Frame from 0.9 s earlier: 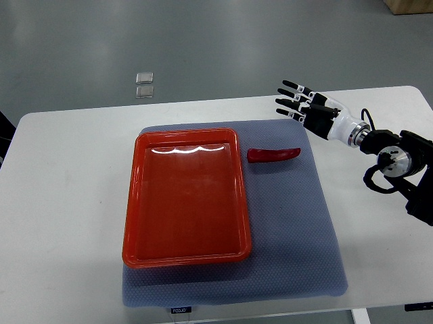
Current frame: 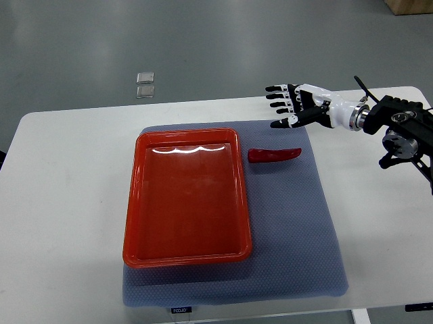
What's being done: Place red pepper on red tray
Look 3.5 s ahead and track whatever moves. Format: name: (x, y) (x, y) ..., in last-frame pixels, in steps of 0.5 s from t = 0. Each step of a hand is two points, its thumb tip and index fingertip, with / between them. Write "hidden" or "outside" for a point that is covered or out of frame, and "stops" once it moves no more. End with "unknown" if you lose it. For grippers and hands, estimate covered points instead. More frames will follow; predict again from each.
red pepper: (273, 155) (273, 155) (273, 155) (273, 154) (236, 128) (221, 152) (206, 176) (190, 200)
black and white robot hand: (271, 125)/(276, 111) (282, 154)/(266, 121) (271, 165)/(252, 142) (273, 163)/(259, 147) (238, 138)/(223, 122) (241, 131)/(229, 118) (244, 125)/(235, 114) (246, 118)/(241, 109)

